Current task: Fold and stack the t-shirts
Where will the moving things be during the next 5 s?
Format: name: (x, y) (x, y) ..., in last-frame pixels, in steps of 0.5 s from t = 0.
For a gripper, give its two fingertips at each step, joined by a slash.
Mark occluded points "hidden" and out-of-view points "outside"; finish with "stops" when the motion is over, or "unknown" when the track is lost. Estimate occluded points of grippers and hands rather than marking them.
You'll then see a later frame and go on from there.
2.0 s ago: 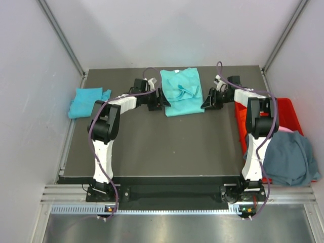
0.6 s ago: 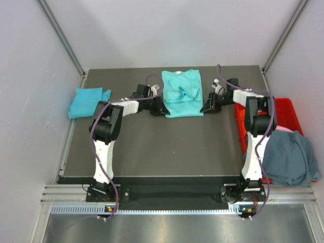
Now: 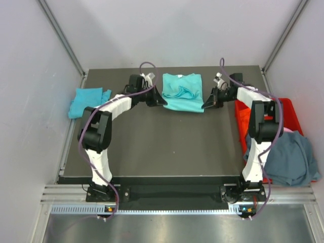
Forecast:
turquoise t-shirt: (183, 93) (178, 102) (178, 107) (179, 111) stops
robot's left gripper: (167, 104)/(167, 104) (162, 116)/(162, 116) (160, 120)/(160, 120) (155, 125)/(161, 122) (154, 133)/(161, 129) (159, 136)/(166, 133) (161, 137)/(166, 135) (161, 137)/(166, 134) (160, 138)/(165, 135) (162, 138)/(163, 137) (162, 134)/(162, 134)
robot's right gripper: (202, 108)/(202, 108) (199, 115)/(199, 115) (193, 121)/(193, 121) (195, 130)/(198, 130) (198, 141)/(202, 141) (196, 142)/(199, 143) (195, 141)/(198, 141) (200, 137)/(204, 138) (199, 136)/(202, 138) (200, 137)/(200, 137) (200, 132)/(200, 132)

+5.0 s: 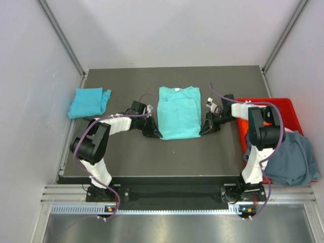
turquoise t-shirt: (179, 113) (180, 107) (181, 106) (181, 105) (181, 102) (180, 100) stops
robot's left gripper: (162, 137)/(162, 137) (163, 120)/(163, 120) (161, 116)/(161, 116) (164, 104)/(164, 104) (165, 96)/(165, 96) (162, 92)/(162, 92) (156, 88)/(163, 87) (152, 96)/(162, 94) (150, 100)/(160, 97) (158, 100)/(164, 95) (165, 102)/(169, 99)
robot's right gripper: (200, 134)/(200, 134) (201, 122)/(201, 122) (201, 118)/(201, 118) (196, 104)/(196, 104) (194, 94)/(194, 94) (196, 89)/(196, 89) (197, 86)/(201, 87) (201, 88)/(206, 88) (195, 95)/(199, 96) (191, 99)/(195, 100) (192, 100)/(195, 102)

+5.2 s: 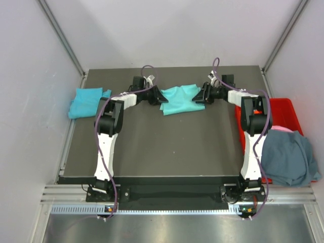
turquoise t-shirt: (182, 100) (173, 103) (152, 109) (122, 106) (106, 103) (100, 99) (95, 94) (91, 93) (89, 95) (89, 97) (89, 98)
robot's left gripper: (167, 102)/(168, 101) (159, 102)/(159, 102) (138, 105)/(138, 105) (106, 100)/(106, 100) (93, 96)/(93, 96) (87, 90)/(87, 90) (81, 85)/(81, 85) (77, 85)/(77, 85) (76, 88)/(76, 88) (76, 95)/(76, 95) (75, 95)/(75, 95)
robot's right gripper: (192, 100)/(195, 102) (193, 100)/(197, 101) (201, 93)/(207, 90) (201, 95)/(207, 92) (201, 97)/(207, 94) (202, 97)/(208, 95) stops

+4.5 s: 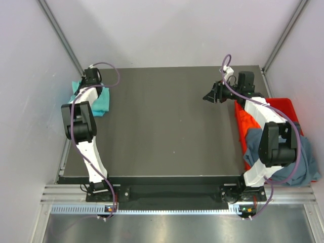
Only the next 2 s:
robot's left gripper: (76, 95)/(76, 95) (75, 95)/(75, 95) (67, 87)/(80, 91) (82, 69)/(102, 69) (101, 102)/(119, 102)
robot's right gripper: (204, 98)/(209, 96) (204, 98)/(209, 96) (204, 98)/(209, 96) (215, 90)/(228, 89) (221, 99)/(238, 98)

